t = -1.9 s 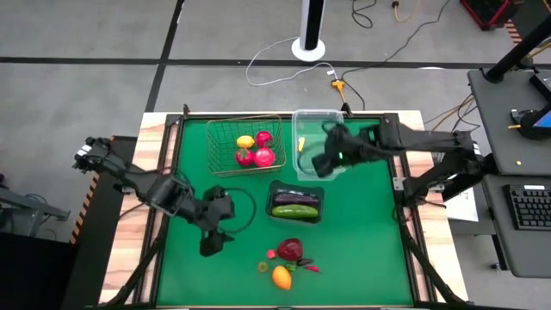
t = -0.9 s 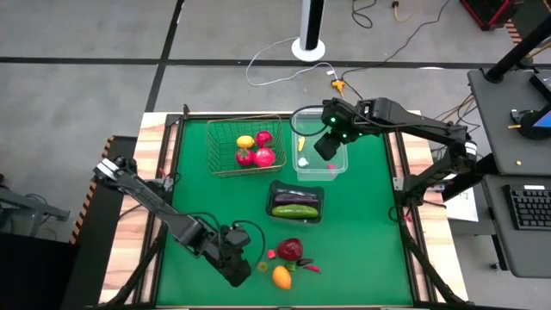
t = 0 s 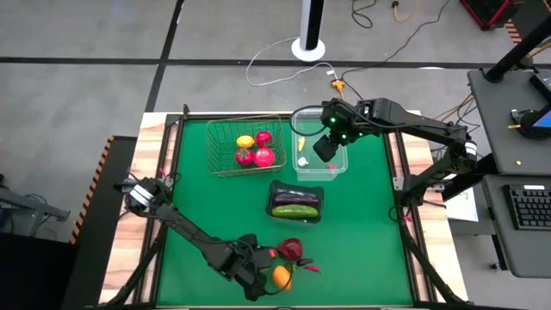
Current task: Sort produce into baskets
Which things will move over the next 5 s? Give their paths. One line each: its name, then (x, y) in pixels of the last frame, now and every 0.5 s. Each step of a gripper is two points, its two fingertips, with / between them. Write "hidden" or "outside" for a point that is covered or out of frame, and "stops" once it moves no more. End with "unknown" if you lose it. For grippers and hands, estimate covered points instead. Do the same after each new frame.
robot's left gripper: (262, 258)/(265, 276) (266, 263)/(268, 277) (263, 266)/(263, 268) (263, 235)/(264, 238) (250, 155)/(251, 157) (230, 138)/(231, 140) (230, 136)/(232, 140) (231, 135)/(235, 143) (243, 144)/(246, 154) (249, 169)/(249, 180) (245, 198)/(245, 210)
robot's right gripper: (321, 145)/(328, 138) (321, 145)/(328, 138) (321, 145)/(328, 138) (321, 146)/(328, 138) (324, 148)/(331, 140) (326, 147)/(335, 142) (326, 143)/(336, 140) (323, 159)/(332, 156) (327, 207)/(335, 202) (335, 247)/(341, 237) (323, 263)/(324, 250)

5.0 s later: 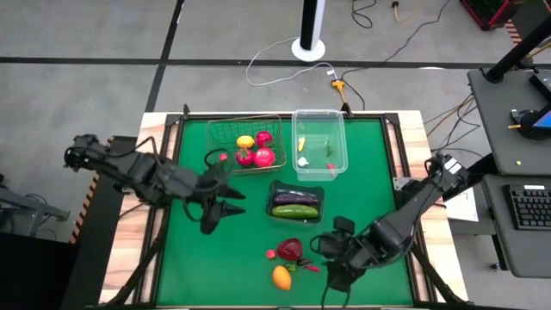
red chili pepper: (313, 269) hidden hidden hidden (313, 269) (313, 269) hidden hidden hidden (317, 137) (317, 143)
robot's left gripper: (245, 198)/(245, 210) (255, 220)/(256, 232) (264, 229)/(265, 241) (256, 224)/(257, 237) (249, 218)/(250, 231) (250, 219)/(251, 232) (250, 217)/(252, 230) (250, 215)/(252, 228) stops
robot's right gripper: (323, 263)/(324, 250) (316, 263)/(318, 251) (311, 272)/(311, 260) (311, 266)/(313, 254) (317, 262)/(318, 250) (316, 275)/(317, 263) (314, 274)/(315, 264) (317, 271)/(317, 271) (326, 251)/(326, 250) (316, 161)/(316, 160) (320, 133)/(320, 132)

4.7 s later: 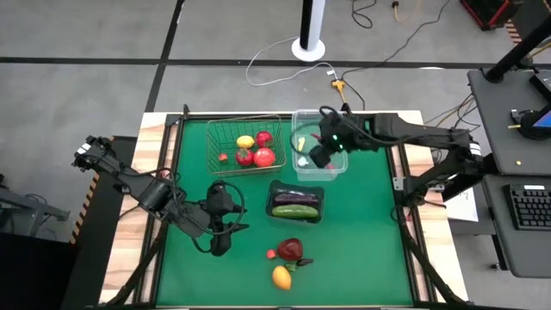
red chili pepper: (317, 137) (317, 147) (318, 155) stops
dark red apple: (289, 250) (289, 250) (289, 250) (289, 250) (289, 250) (289, 250) (289, 250) (290, 249) (294, 249) (297, 250) (300, 249)
robot's left gripper: (247, 212)/(249, 225) (247, 213)/(249, 225) (247, 213)/(249, 225) (268, 226)/(269, 240) (281, 238)/(283, 257) (293, 243)/(296, 267) (289, 240)/(294, 262) (289, 238)/(293, 258) (289, 241)/(292, 258) (290, 248)/(291, 253) (295, 248)/(295, 258)
robot's right gripper: (319, 142)/(319, 141) (319, 132)/(321, 131) (315, 137)/(323, 131) (313, 164)/(320, 157) (311, 190)/(320, 178) stops

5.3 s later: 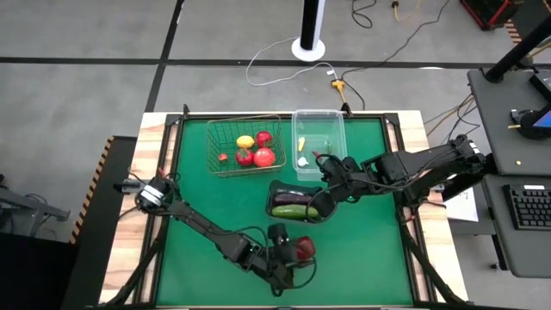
dark red apple: (302, 248) (302, 249) (303, 250) (305, 248) (305, 249) (301, 239) (268, 198) (235, 158) (228, 149) stops
robot's left gripper: (299, 244)/(302, 262) (301, 243)/(306, 264) (299, 240)/(305, 260) (301, 240)/(308, 258) (302, 242)/(307, 260) (299, 231)/(303, 250) (255, 172)/(264, 189) (227, 138)/(236, 152) (221, 136)/(231, 150) (226, 131)/(236, 147) (246, 163)/(252, 183)
robot's right gripper: (311, 194)/(321, 181) (311, 194)/(321, 180) (312, 194)/(322, 180) (312, 195)/(322, 181) (312, 195)/(323, 181) (312, 194)/(323, 181) (312, 194)/(322, 180) (311, 192)/(323, 180) (311, 191)/(323, 179) (311, 194)/(323, 183) (319, 252)/(324, 235)

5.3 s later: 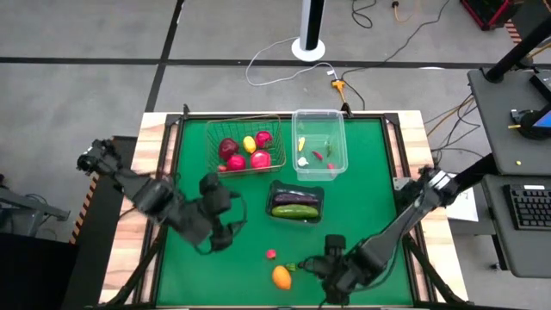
miniature dark eggplant: (305, 263) hidden hidden hidden hidden hidden hidden hidden (315, 135) stops
robot's left gripper: (241, 196)/(247, 218) (240, 218)/(247, 241) (239, 217)/(246, 239) (238, 213)/(246, 235) (236, 212)/(243, 234) (240, 209)/(243, 229) (242, 193)/(245, 213) (238, 188)/(241, 207) (246, 204)/(251, 221) (254, 229)/(265, 242) (265, 249)/(262, 267)
robot's right gripper: (323, 281)/(323, 263) (309, 274)/(309, 259) (302, 270)/(302, 259) (303, 265)/(302, 264) (306, 259)/(306, 257) (302, 195)/(302, 193) (313, 144)/(314, 144) (312, 137)/(318, 134) (311, 141)/(320, 136) (310, 158)/(317, 150) (312, 170)/(319, 161)

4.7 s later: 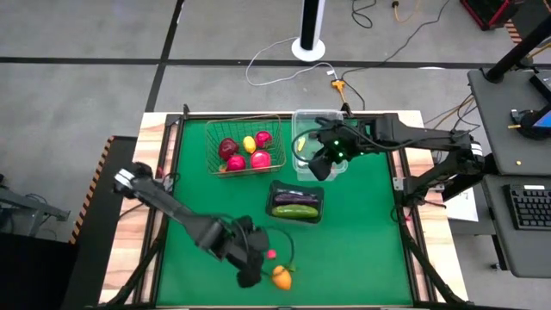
robot's left gripper: (259, 244)/(262, 262) (269, 252)/(263, 268) (276, 251)/(268, 265) (274, 250)/(266, 262) (275, 253)/(270, 261) (271, 254)/(269, 258) (263, 227)/(262, 232) (247, 149)/(250, 153) (244, 142)/(245, 145) (241, 138)/(244, 144) (239, 145)/(245, 153)
robot's right gripper: (310, 162)/(317, 153) (317, 177)/(325, 169) (317, 185)/(325, 177) (317, 184)/(325, 176) (317, 183)/(325, 175) stops

